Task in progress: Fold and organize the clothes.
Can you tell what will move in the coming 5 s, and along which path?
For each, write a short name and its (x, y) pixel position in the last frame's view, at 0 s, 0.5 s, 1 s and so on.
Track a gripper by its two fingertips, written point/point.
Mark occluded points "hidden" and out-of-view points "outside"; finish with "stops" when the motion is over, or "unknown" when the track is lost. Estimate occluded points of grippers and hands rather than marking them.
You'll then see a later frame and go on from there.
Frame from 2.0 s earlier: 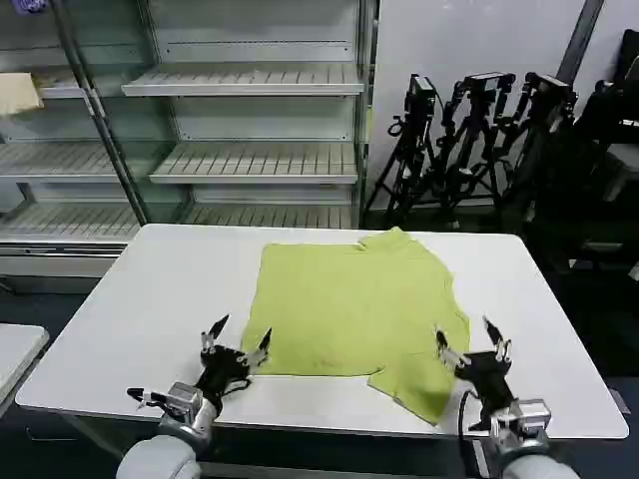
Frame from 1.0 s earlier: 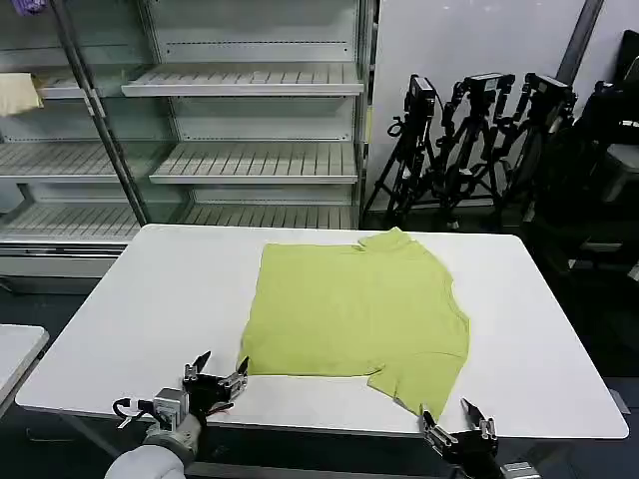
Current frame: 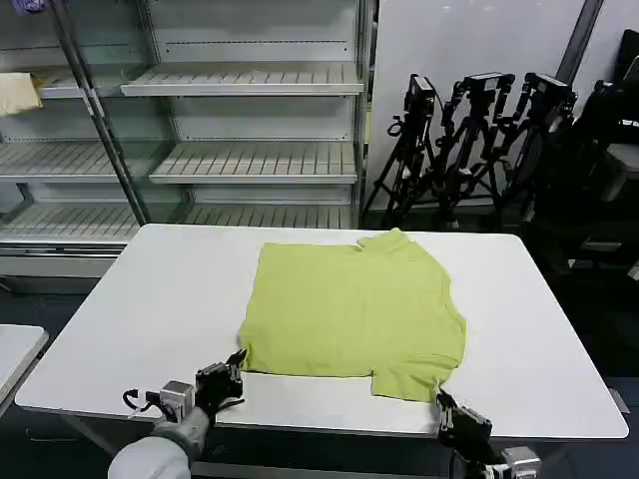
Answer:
lime green T-shirt: (356, 312) (355, 299) (354, 286) (354, 285) (354, 286) (354, 286) (354, 300) (354, 317) (353, 334) stops
robot's left gripper: (243, 354)/(243, 354) (247, 316)/(248, 316) (255, 301)/(255, 301) (234, 290)/(264, 292) (254, 306)/(255, 306) (259, 318)/(259, 318) (257, 346)/(258, 346) (220, 357)/(256, 372) (233, 309)/(268, 324) (249, 267)/(280, 278) (245, 269)/(273, 277)
robot's right gripper: (441, 374)/(441, 374) (439, 317)/(439, 317) (434, 289)/(434, 289) (418, 285)/(449, 281) (445, 310)/(445, 310) (446, 324)/(446, 324) (449, 347)/(450, 347) (444, 351)/(484, 340) (427, 286)/(462, 280) (401, 248)/(432, 244) (395, 251)/(423, 249)

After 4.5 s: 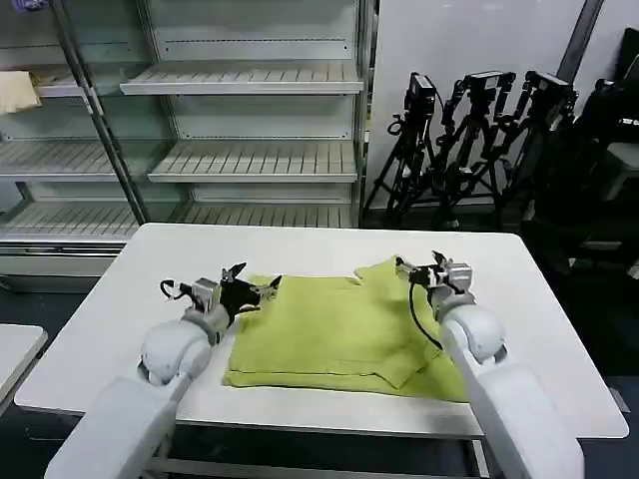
lime green T-shirt: (353, 334) (353, 334) (353, 334) (353, 334) (353, 334) (351, 339) (351, 345) (352, 349) stops
robot's left gripper: (249, 267)/(280, 278) (245, 269)/(273, 277) (255, 274)/(256, 274) (257, 280)/(257, 280) (253, 277)/(254, 277) (251, 293)/(251, 293) (251, 306)/(251, 306) (249, 315)/(249, 315) (235, 315)/(266, 327) (228, 313)/(262, 322) (232, 332)/(266, 335)
robot's right gripper: (401, 248)/(432, 244) (395, 251)/(423, 249) (401, 256)/(401, 256) (397, 256)/(397, 256) (400, 254)/(400, 254) (407, 268)/(407, 268) (417, 293)/(417, 293) (428, 303)/(428, 303) (414, 316)/(448, 308) (427, 314)/(463, 306) (436, 315)/(474, 306)

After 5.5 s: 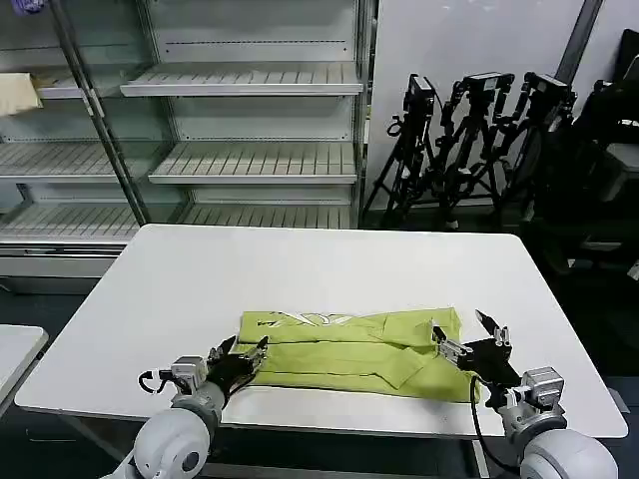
lime green T-shirt: (353, 353) (353, 353) (345, 354) (307, 353) (261, 351) (266, 352) (266, 352) (263, 352) (259, 352) stops
robot's left gripper: (235, 338)/(268, 338) (250, 347)/(251, 347) (252, 345)/(252, 345) (205, 332)/(205, 332) (150, 305)/(150, 305) (209, 294)/(209, 294) (231, 299)/(231, 299) (183, 305)/(184, 305) (124, 313)/(163, 321) (129, 320)/(166, 324) (159, 331)/(159, 331)

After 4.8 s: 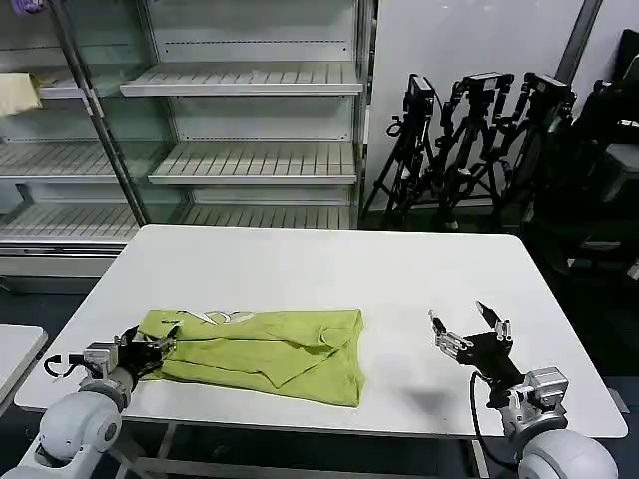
lime green T-shirt: (256, 352) (255, 352) (239, 349) (222, 344) (236, 345) (251, 346) (260, 348) (261, 348) (262, 348) stops
robot's left gripper: (158, 328)/(159, 328) (163, 337)/(163, 337) (145, 325)/(146, 325) (134, 295)/(135, 295) (205, 294)/(205, 294) (262, 298)/(262, 299) (291, 305)/(291, 305) (290, 293)/(323, 309) (293, 284)/(327, 299) (235, 266)/(271, 276) (213, 313)/(247, 318)

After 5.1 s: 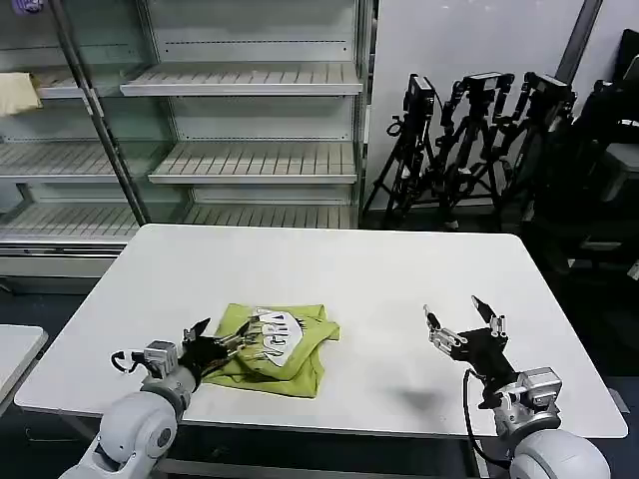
lime green T-shirt: (267, 349) (267, 349) (257, 346) (194, 331) (88, 301) (147, 309) (207, 317) (259, 319) (289, 323) (294, 324) (294, 324)
robot's left gripper: (214, 318)/(247, 322) (227, 334)/(227, 334) (235, 341)/(235, 341) (180, 323)/(180, 323) (61, 263)/(61, 263) (185, 317)/(186, 317) (254, 308)/(255, 308) (280, 295)/(315, 291) (278, 258)/(313, 253) (190, 247)/(229, 253) (175, 246)/(215, 257)
robot's right gripper: (434, 301)/(475, 292) (435, 302)/(476, 293) (434, 301)/(474, 293) (426, 296)/(465, 288) (417, 293)/(455, 284) (425, 294)/(463, 285) (441, 281)/(480, 272) (455, 264)/(495, 255) (455, 262)/(495, 255) (445, 265)/(483, 258) (430, 271)/(468, 262)

